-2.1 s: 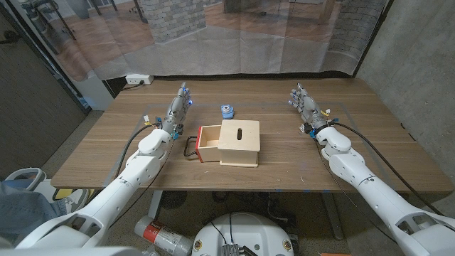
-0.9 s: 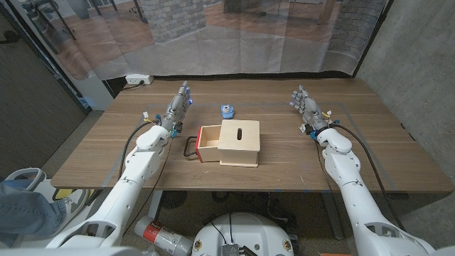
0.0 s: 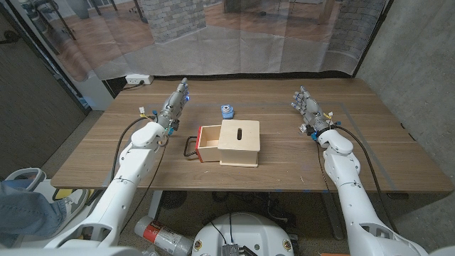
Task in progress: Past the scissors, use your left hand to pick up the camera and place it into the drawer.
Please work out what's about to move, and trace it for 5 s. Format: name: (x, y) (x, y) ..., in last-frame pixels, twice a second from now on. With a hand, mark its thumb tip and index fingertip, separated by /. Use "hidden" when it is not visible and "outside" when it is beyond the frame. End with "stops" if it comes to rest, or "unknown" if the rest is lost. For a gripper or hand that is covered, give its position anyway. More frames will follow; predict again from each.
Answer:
left robot hand: (185, 78)/(187, 85) (188, 76)/(187, 84) (189, 75)/(186, 83) (191, 75)/(186, 81) (196, 75)/(188, 80) (198, 74)/(190, 78) (201, 74)/(192, 77) (205, 75)/(195, 76) (209, 77)/(200, 76) (214, 79)/(204, 77) (217, 82)/(208, 79)

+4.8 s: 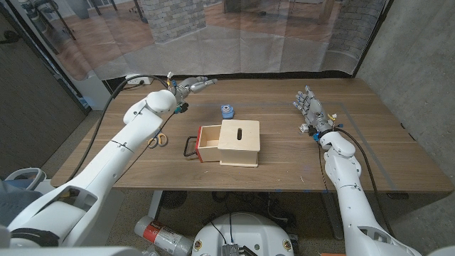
left robot hand: (216, 80)/(206, 78) (218, 84)/(210, 80) (222, 89)/(214, 82) (226, 95)/(215, 83) (226, 100)/(218, 82) (227, 106)/(219, 85) (228, 110)/(221, 88) (228, 111)/(224, 90) (229, 113)/(226, 93) (230, 114)/(227, 95) (230, 114)/(228, 97)

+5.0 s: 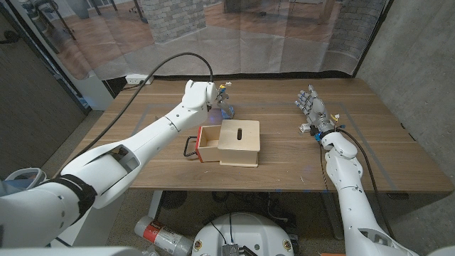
left robot hand: (230, 114)/(228, 97) (230, 115)/(230, 100) (230, 116)/(230, 102) (230, 116)/(230, 103) (230, 117)/(229, 105) (230, 117)/(229, 106) (230, 117)/(229, 107) (229, 117)/(228, 107) (228, 116)/(227, 106) (227, 114)/(226, 104) (224, 112)/(225, 103)

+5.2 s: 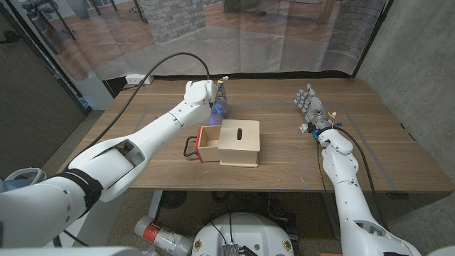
small blue toy camera: (220, 107) (218, 107) (220, 106) (220, 106) (220, 107) (220, 106) (219, 106) (216, 107) (215, 109) (214, 111) (213, 113)
left robot hand: (223, 112)/(224, 102) (220, 111)/(222, 102) (221, 110)/(223, 101) (221, 110)/(224, 101) (221, 110)/(223, 102) (221, 109)/(224, 100) (219, 109)/(222, 101) (216, 109)/(220, 102) (215, 111)/(219, 103) stops

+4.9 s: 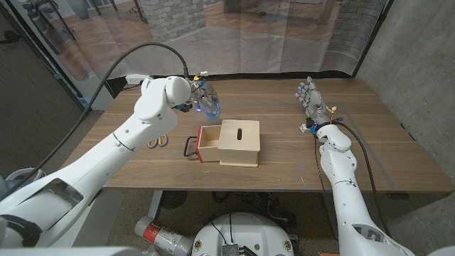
small blue toy camera: (213, 112) (213, 114) (211, 117) (209, 121) (208, 124) (209, 128) (209, 132) (208, 134) (209, 137) (212, 140) (215, 143)
left robot hand: (214, 114)/(217, 106) (214, 115)/(217, 107) (213, 118)/(216, 110) (211, 122)/(214, 114) (210, 125)/(213, 117) (211, 128)/(214, 120) (211, 132)/(214, 124) (210, 134)/(213, 126) (210, 133)/(213, 126) (209, 130)/(214, 124) (209, 127)/(215, 123)

